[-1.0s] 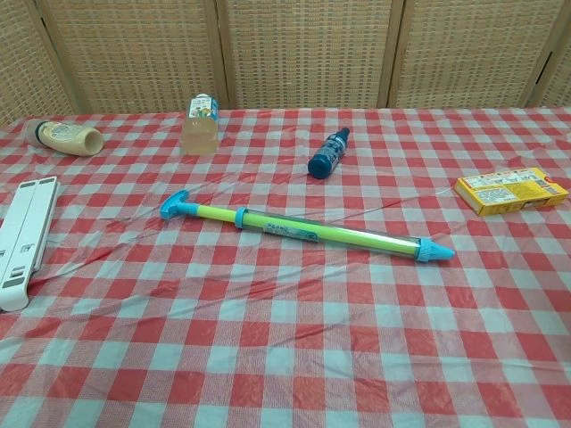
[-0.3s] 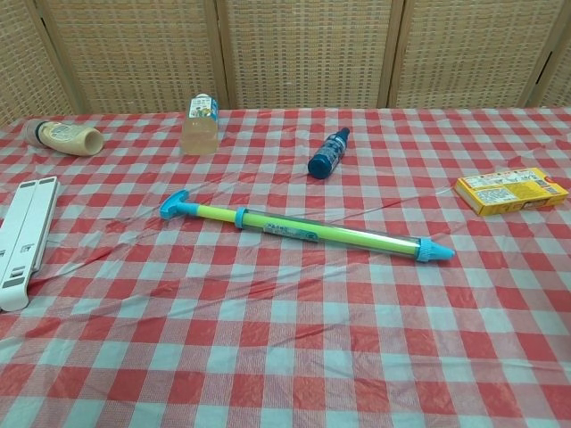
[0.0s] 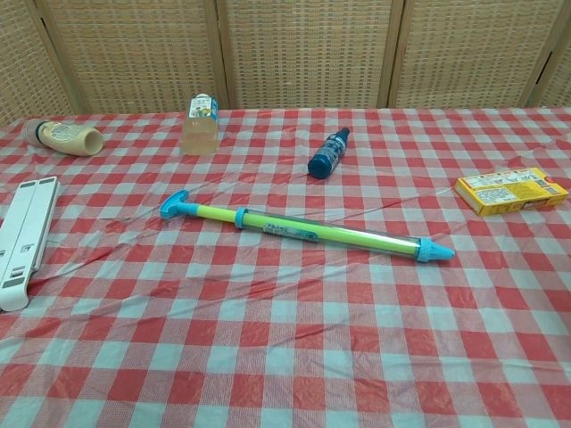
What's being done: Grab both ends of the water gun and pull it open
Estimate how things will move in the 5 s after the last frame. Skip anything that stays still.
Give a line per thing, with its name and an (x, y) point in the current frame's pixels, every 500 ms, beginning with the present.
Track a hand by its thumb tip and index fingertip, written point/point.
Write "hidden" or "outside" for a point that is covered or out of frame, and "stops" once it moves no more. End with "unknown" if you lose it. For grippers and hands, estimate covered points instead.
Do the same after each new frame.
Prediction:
green and blue water gun: (308, 231) (308, 231) (308, 231) (308, 231) (308, 231) (307, 232) (314, 213) (300, 154) (258, 142) (248, 142) (255, 147)
left robot hand: outside (46, 179)/(69, 142) (145, 184)/(160, 161) (175, 201)/(188, 180) (191, 213)/(204, 197) (193, 222)/(202, 208) (192, 207)/(197, 192) (167, 165)/(171, 146) (128, 150)/(133, 132) (117, 152)/(122, 132) (122, 157)/(128, 138)
right robot hand: outside outside outside outside outside outside outside outside (528, 195)/(489, 89) (487, 183)/(457, 108) (459, 196)/(435, 136)

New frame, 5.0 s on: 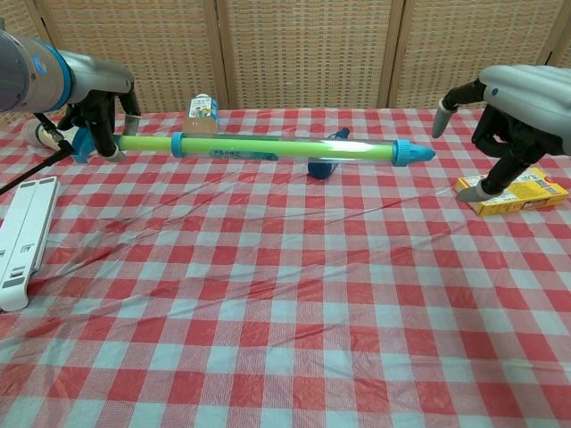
green and blue water gun: (255, 147) (261, 157) (271, 165) (275, 169) (276, 172) (276, 168) (280, 158) (289, 147) (292, 150) (286, 171) (278, 190)
left robot hand: (122, 157)/(128, 138) (130, 167)/(135, 148) (142, 176)/(147, 157) (144, 180)/(150, 161) (143, 183)/(148, 164) (114, 180)/(118, 160) (83, 177)/(84, 157) (74, 171)/(73, 150) (73, 176)/(79, 156) (73, 189)/(93, 150) (76, 197)/(104, 131)
right robot hand: (459, 196)/(435, 136) (441, 195)/(420, 136) (420, 198)/(405, 144) (416, 195)/(410, 157) (419, 194)/(418, 162) (449, 188)/(449, 158) (488, 171)/(490, 140) (518, 156)/(520, 126) (530, 165)/(525, 126) (540, 184)/(524, 119) (545, 190)/(527, 106)

